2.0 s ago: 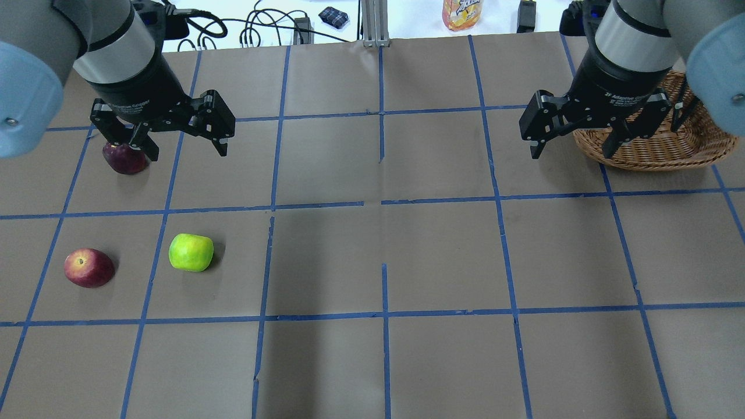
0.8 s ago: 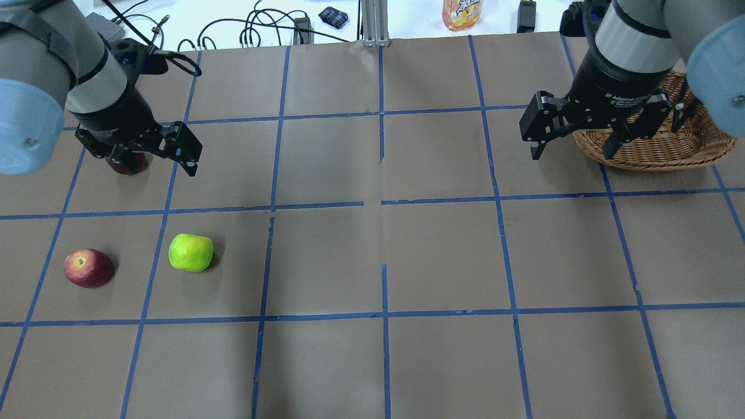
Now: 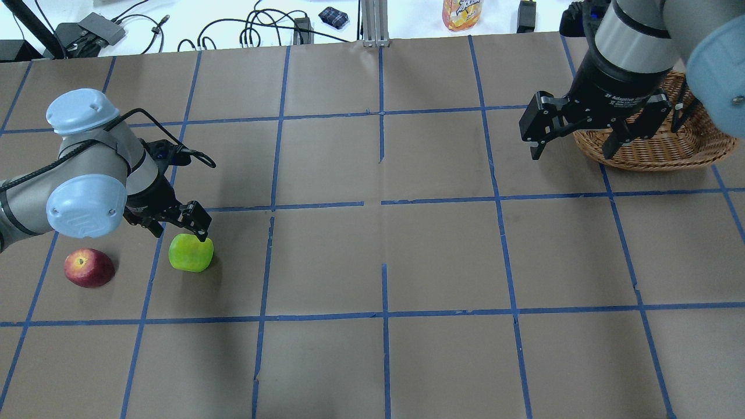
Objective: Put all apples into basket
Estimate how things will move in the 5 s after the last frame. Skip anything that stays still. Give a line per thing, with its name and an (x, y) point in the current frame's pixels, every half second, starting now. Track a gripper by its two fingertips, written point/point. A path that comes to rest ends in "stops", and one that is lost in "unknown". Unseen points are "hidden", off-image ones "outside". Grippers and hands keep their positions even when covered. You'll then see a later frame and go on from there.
green apple: (191, 253) (191, 253) (243, 235) (303, 216) (361, 197) (369, 199) (376, 201) (382, 203) stops
robot's left gripper: (162, 233)/(203, 237) (175, 244)/(211, 247) (179, 230)/(214, 230) (236, 192)/(273, 184) (339, 195)/(374, 184) (361, 204)/(396, 193) (314, 174)/(358, 164) (181, 160)/(229, 159) (88, 198)/(133, 204) (66, 230)/(106, 239) (70, 254)/(108, 266)
robot's right gripper: (536, 154)/(602, 154) (534, 154)/(600, 154) (534, 155)/(599, 155) (534, 157)/(599, 156) (534, 157)/(600, 156) (534, 161)/(599, 160) (531, 171)/(595, 170) (525, 178)/(588, 178) (478, 189)/(533, 194) (415, 190)/(465, 190) (376, 194)/(421, 192)

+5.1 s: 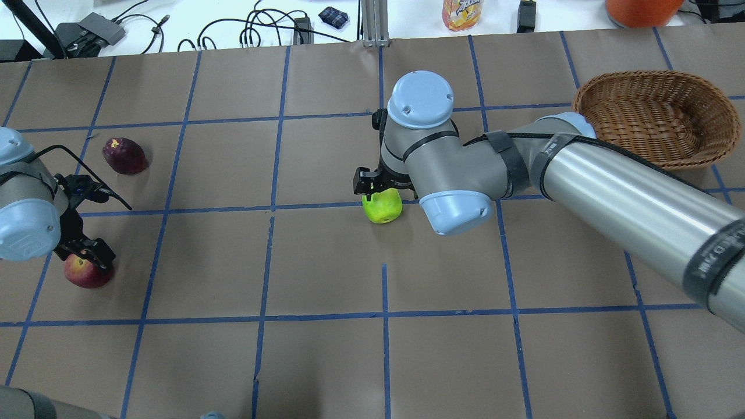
green apple: (382, 203) (382, 203) (384, 201) (388, 194) (454, 146) (578, 112) (646, 111) (697, 113) (699, 119) (701, 125) (704, 129)
red apple: (88, 268) (88, 265) (99, 253) (139, 230) (217, 214) (307, 193) (349, 199) (377, 206) stops
robot's left gripper: (70, 257)/(107, 269) (72, 261)/(108, 272) (74, 248)/(106, 256) (120, 225)/(152, 230) (200, 213)/(234, 211) (290, 195)/(323, 185) (356, 203)/(385, 189) (357, 207)/(394, 189) (306, 167)/(349, 156) (189, 132)/(232, 128) (115, 113)/(154, 119)
robot's right gripper: (372, 196)/(415, 195) (365, 201)/(406, 200) (365, 205)/(405, 204) (370, 196)/(406, 196) (433, 144)/(472, 149) (553, 108)/(593, 112) (649, 106)/(691, 101) (676, 117)/(717, 108) (675, 122)/(715, 112) (676, 124)/(718, 113) (682, 112)/(729, 101)

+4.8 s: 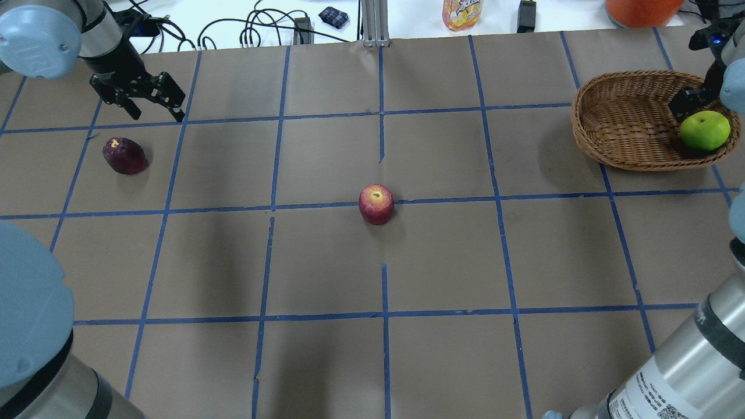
red apple: (376, 204) (376, 204) (376, 204) (376, 204) (376, 204) (376, 204) (378, 205) (393, 180) (512, 122) (585, 113) (645, 117)
dark purple apple: (125, 156) (125, 156) (124, 156) (121, 155) (129, 151) (158, 140) (190, 137) (249, 143) (331, 160) (359, 179) (373, 198)
robot's left gripper: (139, 117)/(179, 119) (93, 119)/(130, 126) (98, 138)/(131, 145) (109, 153)/(140, 159) (111, 151)/(138, 156) (142, 137)/(173, 139) (173, 139)/(207, 135) (231, 147)/(266, 140) (314, 161)/(347, 150) (360, 202)/(391, 189) (359, 185)/(397, 167)
robot's right gripper: (680, 117)/(727, 106) (665, 102)/(714, 93) (538, 102)/(587, 102) (430, 134)/(476, 142) (372, 168)/(413, 177) (359, 186)/(399, 194) (362, 203)/(401, 210) (375, 180)/(408, 189) (482, 118)/(520, 127) (598, 101)/(638, 103) (633, 114)/(670, 113)

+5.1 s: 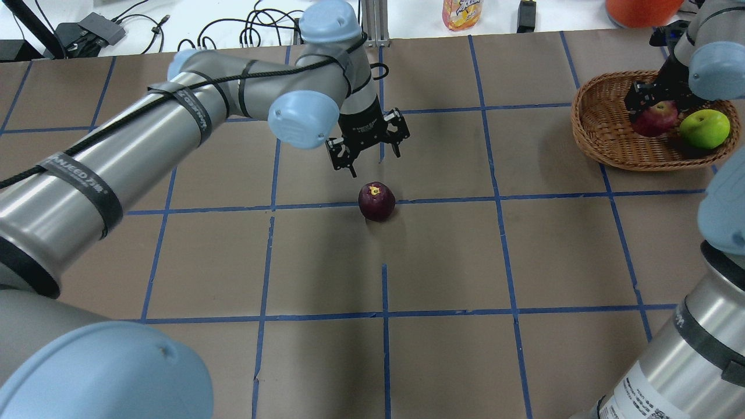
dark purple apple: (376, 201) (376, 201) (376, 201) (376, 201) (376, 201) (376, 201) (376, 201) (376, 201) (375, 195) (415, 162) (513, 116)
robot's left gripper: (355, 175)/(394, 157) (292, 153)/(345, 139) (235, 161)/(291, 158) (205, 166)/(260, 168) (179, 154)/(237, 153) (170, 151)/(230, 151) stops
robot's right gripper: (634, 117)/(671, 115) (637, 124)/(673, 122) (637, 121)/(682, 118) (594, 107)/(640, 106) (458, 121)/(505, 123) (380, 163)/(424, 170) (360, 181)/(401, 188) (354, 194)/(394, 199) (357, 198)/(392, 202) (378, 163)/(413, 168) (499, 107)/(538, 114)

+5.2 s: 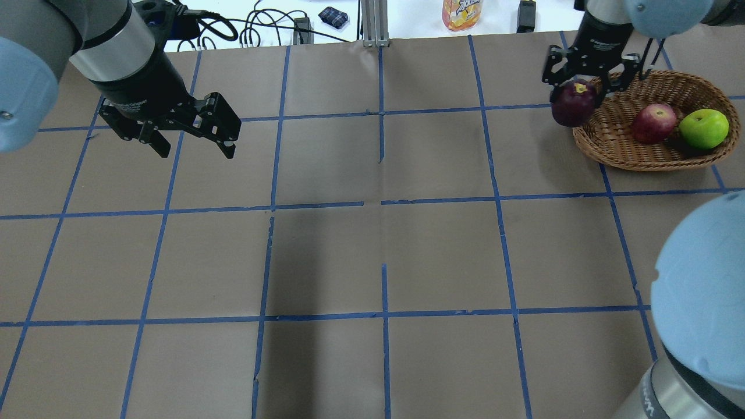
dark purple apple: (573, 104) (621, 108) (619, 119) (618, 127) stops
robot's right gripper: (553, 100)/(594, 105) (604, 104)/(644, 105) (600, 118)/(638, 118) (601, 125)/(637, 126) (600, 127)/(644, 128) (611, 112)/(659, 113) (591, 82)/(647, 84) (526, 115)/(587, 117) (512, 134)/(574, 135) (514, 148)/(576, 148) (522, 149)/(585, 150)

